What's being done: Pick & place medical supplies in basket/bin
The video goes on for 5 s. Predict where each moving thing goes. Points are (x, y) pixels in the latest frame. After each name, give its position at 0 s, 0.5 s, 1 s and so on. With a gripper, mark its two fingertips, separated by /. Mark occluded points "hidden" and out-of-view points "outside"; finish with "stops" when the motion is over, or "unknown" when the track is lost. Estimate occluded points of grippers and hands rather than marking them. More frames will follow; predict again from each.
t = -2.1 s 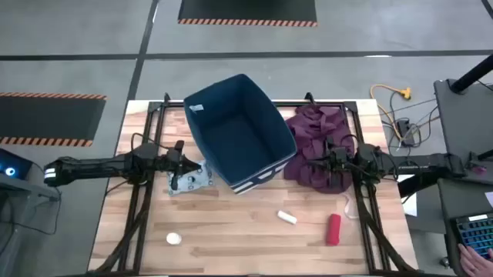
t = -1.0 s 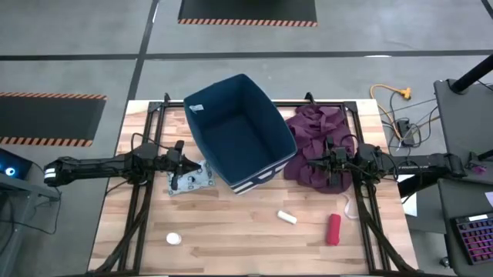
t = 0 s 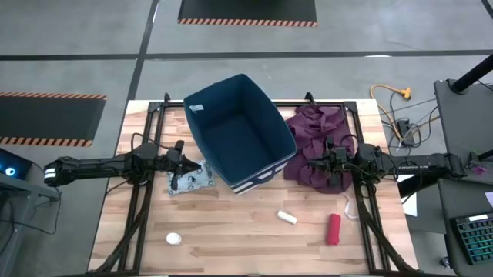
red bandage roll: (334, 229) (334, 229) (334, 229) (334, 229) (334, 229) (334, 229) (334, 229) (334, 230) (327, 228) (297, 207) (283, 153)
right gripper: (307, 161)/(307, 162) (307, 160)/(307, 161) (307, 153)/(307, 155) (307, 149)/(307, 151) (312, 166)/(312, 169) (310, 192)/(314, 201) (314, 213)/(327, 224) (322, 223)/(338, 230) (320, 225)/(332, 228) (292, 206)/(300, 209) (279, 150)/(284, 154)

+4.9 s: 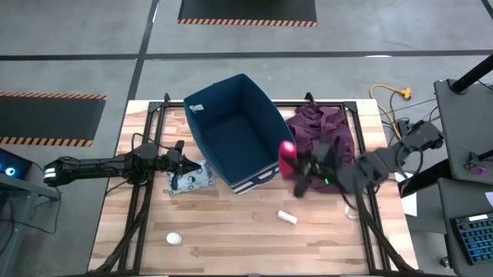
red bandage roll: (287, 160) (267, 124) (261, 137) (256, 151) (250, 159) stops
white gauze roll: (287, 217) (287, 217) (287, 217) (287, 217) (287, 217) hidden hidden hidden (245, 160) (243, 158) (240, 154)
right gripper: (283, 157)/(289, 162) (261, 121)/(267, 123) (265, 145)/(269, 153) (269, 169)/(272, 182) (280, 197)/(280, 215) (287, 207)/(282, 222) (289, 212)/(285, 222) (285, 215)/(282, 221) (252, 172)/(251, 179) (252, 162)/(252, 171) (261, 160)/(261, 172)

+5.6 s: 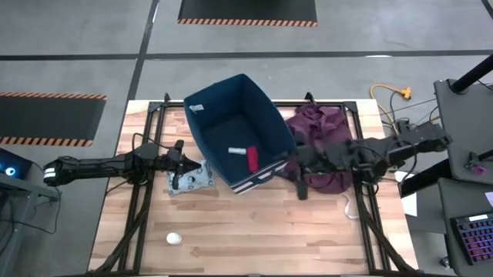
left gripper: (202, 166)/(202, 165) (202, 164)/(202, 163) (202, 159)/(202, 157) (199, 159)/(199, 156) (195, 165)/(195, 159) (195, 175)/(196, 165) (190, 187)/(194, 167) (187, 187)/(192, 166) (187, 185)/(190, 170) (187, 183)/(189, 173) (187, 183)/(188, 175)
right gripper: (272, 158)/(272, 173) (300, 158)/(302, 169) (312, 165)/(313, 169) (314, 169)/(314, 170) stops

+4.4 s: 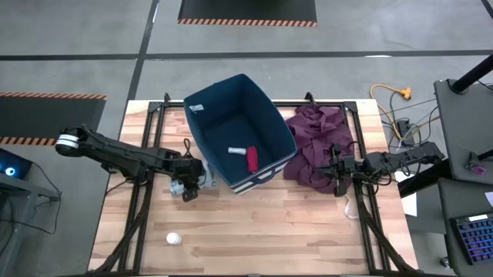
light blue patterned pouch: (192, 178) (191, 181) (190, 184) (190, 189) (189, 193) (187, 195) (188, 188) (202, 170) (217, 153) (232, 137) (246, 120)
left gripper: (187, 183)/(190, 172) (187, 183)/(189, 175) (187, 183)/(188, 177) (187, 188)/(188, 184) (186, 194)/(188, 191) (182, 196)/(183, 194) (180, 189)/(181, 185) (192, 172)/(193, 170) (209, 156)/(209, 153) (226, 140)/(225, 136) (243, 123)/(241, 119)

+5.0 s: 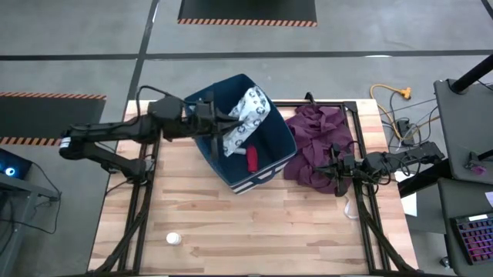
light blue patterned pouch: (246, 120) (239, 104) (236, 115) (232, 123) (230, 128) stops
left gripper: (243, 123)/(241, 119) (240, 109)/(239, 106) (234, 120)/(233, 116) (230, 127)/(230, 123) (231, 133)/(229, 123) (229, 137)/(228, 123) (225, 140)/(227, 125) (218, 149)/(223, 134) (202, 186)/(210, 171) (185, 224)/(197, 208) (175, 241)/(190, 226)

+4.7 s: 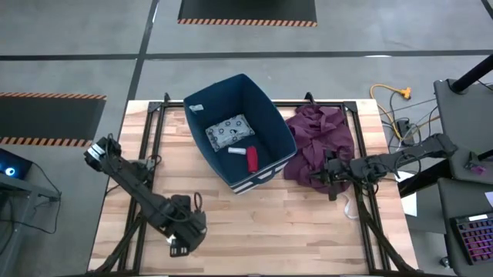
white pill bottle: (174, 239) hidden hidden hidden hidden hidden hidden (267, 165) (253, 125) hidden hidden
left gripper: (178, 239)/(192, 223) (173, 242)/(188, 227) (169, 245)/(185, 231) (169, 245)/(183, 232) (171, 243)/(181, 234) (175, 244)/(185, 235) (217, 212)/(223, 200) (268, 172)/(270, 158) (253, 132)/(253, 119) (242, 142)/(246, 132) (240, 146)/(247, 136)

